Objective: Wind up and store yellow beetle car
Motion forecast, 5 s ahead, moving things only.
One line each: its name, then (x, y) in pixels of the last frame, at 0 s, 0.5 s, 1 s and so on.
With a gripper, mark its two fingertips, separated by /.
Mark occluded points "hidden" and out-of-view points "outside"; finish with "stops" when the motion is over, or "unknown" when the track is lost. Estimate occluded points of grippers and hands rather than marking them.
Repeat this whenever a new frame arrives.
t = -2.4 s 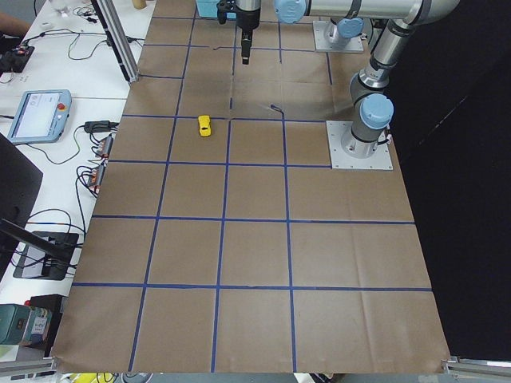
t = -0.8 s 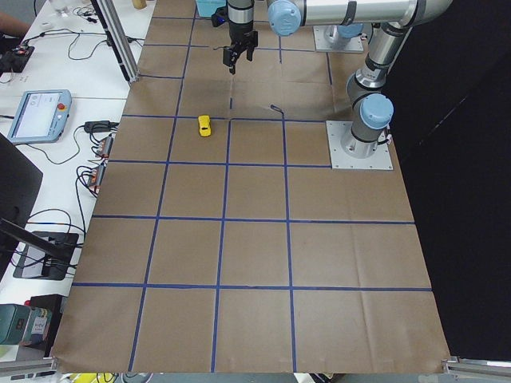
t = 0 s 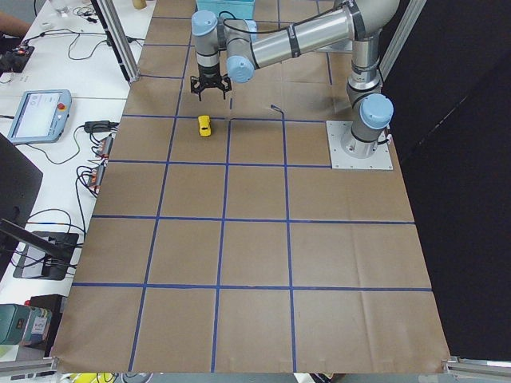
robot's left gripper: (203, 99)/(225, 97) (193, 115)/(214, 114) (195, 121)/(215, 120) (199, 123)/(216, 122) (202, 124)/(211, 124) (199, 122)/(207, 122) (199, 121)/(208, 122) (199, 122)/(207, 123) (199, 123)/(207, 124) (199, 125)/(207, 125) (199, 130)/(207, 130)

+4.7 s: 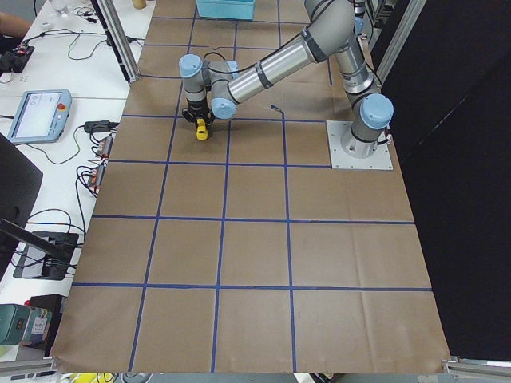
yellow beetle toy car: (201, 129) (201, 131) (201, 132) (201, 135) (202, 135) (203, 128) (203, 106) (204, 79) (204, 72) stops
robot's left gripper: (199, 128)/(207, 128) (199, 130)/(207, 130) (198, 130)/(207, 131) (198, 134)/(206, 134) (198, 136)/(207, 136) (192, 120)/(211, 119) (206, 81)/(225, 70) (219, 65)/(228, 50) (228, 63)/(233, 47) stops

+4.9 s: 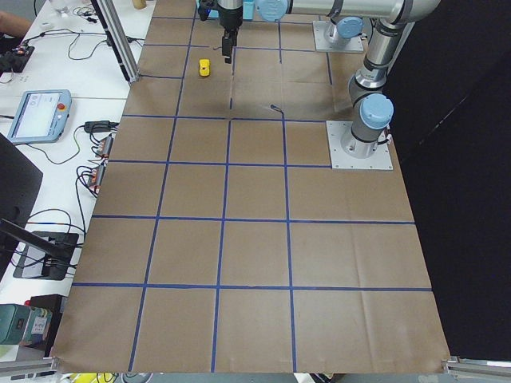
yellow beetle toy car: (204, 68) (204, 68) (204, 68) (204, 68) (204, 68) (204, 68) (204, 68) (203, 62) (198, 45) (193, 28) hidden
robot's right gripper: outside outside (235, 14)/(217, 12) (222, 33)/(204, 31) (216, 60)/(198, 61) (216, 64)/(199, 64) (215, 65)/(198, 64) (210, 66)/(199, 66) (205, 60)/(197, 59) (198, 31)/(190, 28) outside

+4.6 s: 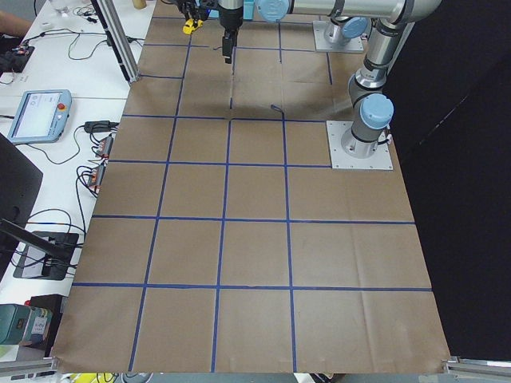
robot's right gripper: (196, 26)/(189, 23) outside outside outside outside outside (229, 0)/outside outside outside outside outside

